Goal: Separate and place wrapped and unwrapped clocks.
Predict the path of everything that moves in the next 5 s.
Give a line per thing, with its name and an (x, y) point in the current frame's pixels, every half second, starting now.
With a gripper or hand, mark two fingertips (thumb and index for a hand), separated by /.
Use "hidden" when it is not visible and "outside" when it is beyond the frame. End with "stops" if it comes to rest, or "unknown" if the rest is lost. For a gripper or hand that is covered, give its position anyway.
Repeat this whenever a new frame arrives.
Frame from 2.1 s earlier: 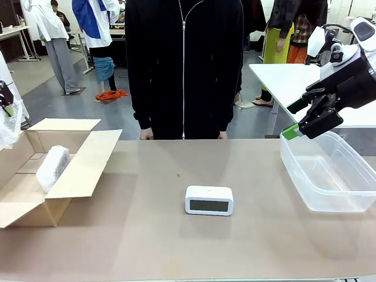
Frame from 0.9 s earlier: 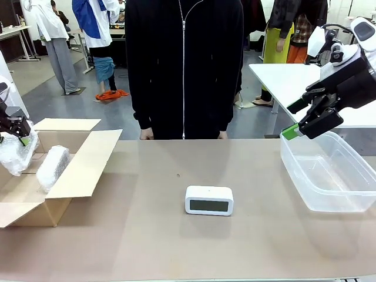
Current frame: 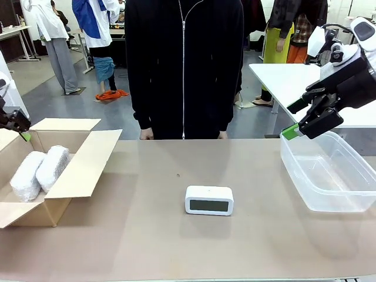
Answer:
robot's left gripper: (27, 140)/outside outside (1, 114)/outside (2, 114)/outside (2, 114)/outside (2, 114)/outside (2, 114)/outside (17, 118)/outside (23, 142)/(21, 130) (21, 143)/(32, 125) (67, 120)/(64, 98)

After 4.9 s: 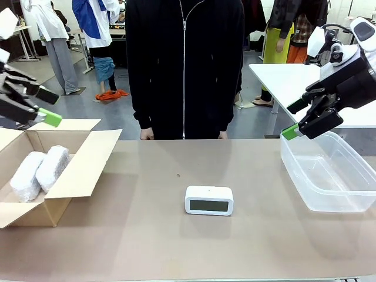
hand on the left: (153, 143)/(148, 148) (153, 143)/(148, 148) (160, 118)/(155, 122) (181, 92)/(174, 103) (194, 110)/(184, 134) (193, 112)/(183, 137) (196, 113)/(186, 138) stops
robot's left gripper: (60, 122)/(59, 101) (75, 130)/(73, 106) stops
robot's right gripper: (290, 113)/(285, 136) (290, 113)/(285, 136) (290, 113)/(285, 136) (290, 113)/(285, 136) (290, 113)/(285, 136) (290, 113)/(285, 136) (267, 123)/(263, 149) (216, 166)/(213, 194) (214, 170)/(214, 197) (210, 178)/(212, 204) (205, 186)/(208, 210)

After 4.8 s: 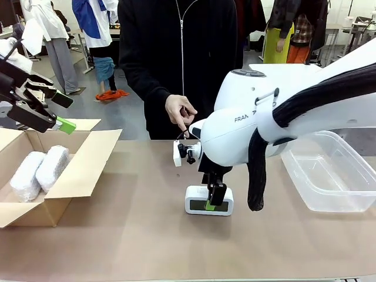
white digital clock: (209, 200) (209, 200) (209, 200) (209, 200) (209, 199) (211, 195) (213, 190) (223, 133) stops
hand on the left: (196, 113)/(188, 137) (196, 112)/(188, 137) (197, 113)/(189, 137) (198, 113)/(190, 137) (196, 109)/(188, 132) (187, 90)/(181, 103) (177, 70)/(175, 74) (153, 132)/(148, 132) (151, 140)/(147, 144) stops
robot's right gripper: (206, 186)/(209, 210) (206, 186)/(209, 209) (211, 184)/(214, 206) (207, 189)/(209, 210) (208, 196)/(209, 210) (209, 202)/(209, 208) (212, 187)/(213, 198) (223, 132)/(221, 144) (224, 128)/(222, 140) stops

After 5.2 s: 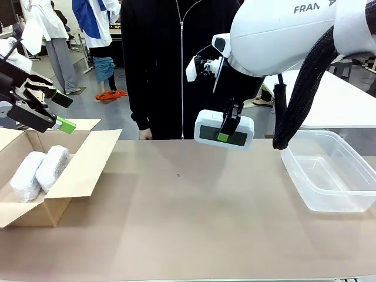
white digital clock: (224, 130) (260, 123) (311, 125) (318, 139) (317, 152) (315, 164) (314, 171) stops
robot's right gripper: (224, 128)/(222, 141) (264, 116)/(256, 124) (322, 129)/(308, 128) (322, 145)/(307, 145) (320, 165)/(306, 165) (325, 167)/(303, 166) (337, 154)/(308, 153) (352, 129)/(321, 127) (356, 128)/(323, 127) stops

